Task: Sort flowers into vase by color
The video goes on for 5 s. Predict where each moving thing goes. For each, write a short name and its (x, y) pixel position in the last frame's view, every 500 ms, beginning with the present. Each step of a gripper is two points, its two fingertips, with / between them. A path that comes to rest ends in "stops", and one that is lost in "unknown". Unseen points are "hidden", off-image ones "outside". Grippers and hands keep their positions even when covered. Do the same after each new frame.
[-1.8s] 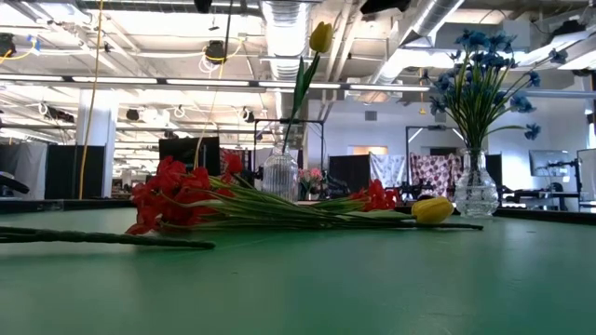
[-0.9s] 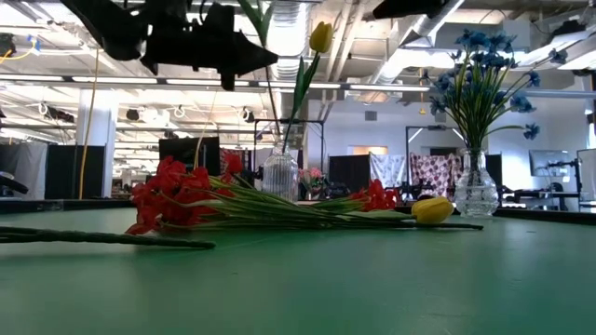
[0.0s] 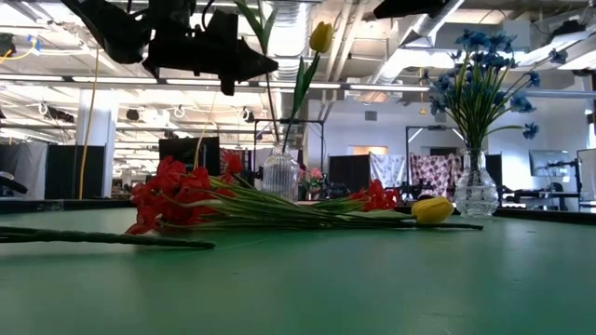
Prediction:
yellow tulip: (265, 53) (273, 76) (276, 96) (274, 114) (271, 114) (268, 114) (267, 114) (267, 114) (267, 114) (267, 114) hidden
robot's left gripper: (278, 67)/(278, 67) (287, 88)/(287, 88) (288, 100)/(288, 100) (285, 107)/(287, 103) (273, 115)/(276, 106) (238, 103)/(238, 96) (203, 93)/(200, 80) (170, 91)/(158, 75) (251, 107)/(248, 101) (326, 155)/(328, 159) (323, 204)/(323, 209)
robot's right gripper: outside/(377, 16) outside/(379, 11) outside/(379, 11) outside/(378, 14) outside/(383, 23) (396, 10)/(388, 33) (397, 33)/(387, 55) (396, 126)/(384, 129) (394, 144)/(387, 144) (394, 142)/(389, 143) (408, 136)/(398, 139)

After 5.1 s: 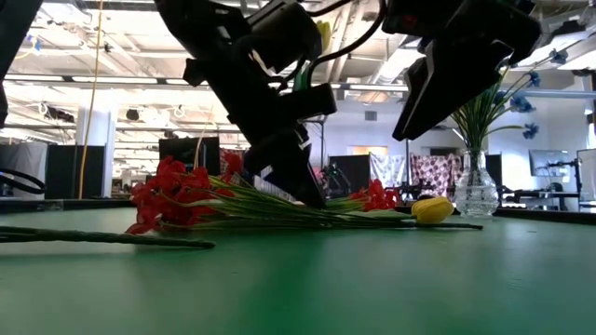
yellow tulip: (374, 213) (374, 213) (374, 213) (374, 213) (366, 180) (324, 118) (259, 55) (223, 18) (247, 28) (271, 39) (288, 52)
robot's left gripper: (321, 205)/(321, 211) (316, 209)/(316, 215) (309, 216)/(308, 222) (304, 230)/(303, 236) (305, 216)/(305, 216) (295, 102)/(295, 102) outside outside (285, 35)/(285, 35) (289, 48)/(289, 48) (291, 54)/(291, 54)
robot's right gripper: (408, 136)/(398, 139) (407, 136)/(398, 139) (407, 135)/(398, 139) (411, 133)/(401, 138) (411, 133)/(401, 138) (411, 136)/(401, 139) (407, 136)/(398, 139) (392, 134)/(385, 137) (384, 134)/(379, 137) (390, 138)/(383, 139) (390, 137)/(384, 138)

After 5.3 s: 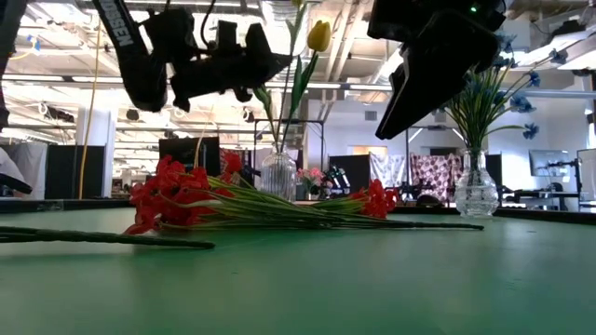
yellow tulip: (267, 114) (270, 114) (270, 114) (268, 116) (267, 118) (267, 119) (275, 118) (283, 118) (290, 117) stops
yellow tulip: (290, 63) (295, 82) (297, 82) (292, 88) (286, 93) (281, 97) (277, 96) (273, 95) stops
yellow tulip: (297, 99) (297, 99) (297, 99) (292, 101) (286, 103) (283, 104) (287, 102) (292, 100) stops
robot's left gripper: (293, 60)/(293, 60) (302, 77)/(302, 77) (303, 76)/(303, 76) (288, 89)/(288, 89) (282, 114)/(282, 114) (283, 115)/(283, 114) (280, 117)/(278, 109) (263, 122)/(261, 115) (225, 122)/(222, 114) (211, 135)/(207, 127) (208, 130)/(202, 120)
robot's right gripper: (387, 135)/(381, 137) (394, 135)/(386, 137) (397, 137)/(388, 139) (397, 137)/(388, 139) (386, 139)/(381, 140) (390, 141)/(384, 142) (391, 141)/(384, 142) (387, 138)/(381, 141) (378, 137)/(375, 144) (356, 169)/(356, 172) (366, 230)/(361, 225)

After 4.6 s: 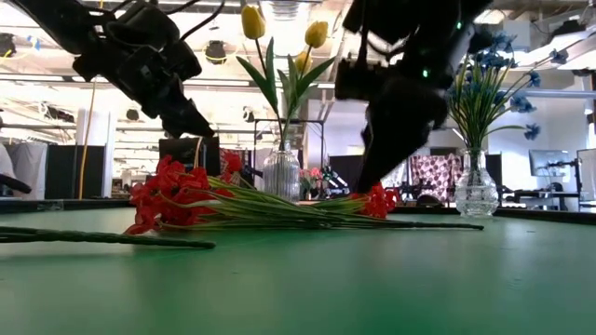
bunch of red flowers: (256, 205) (256, 205) (281, 204) (340, 9) hidden hidden hidden hidden hidden hidden hidden
robot's left gripper: (212, 135)/(207, 128) (207, 129)/(200, 119) (205, 126)/(199, 116) (206, 89)/(200, 78) (236, 32)/(225, 14) outside outside outside outside stops
robot's right gripper: (359, 186)/(357, 188) (369, 231)/(364, 227) (391, 223)/(391, 223) (423, 48)/(423, 49) outside outside outside outside outside outside outside

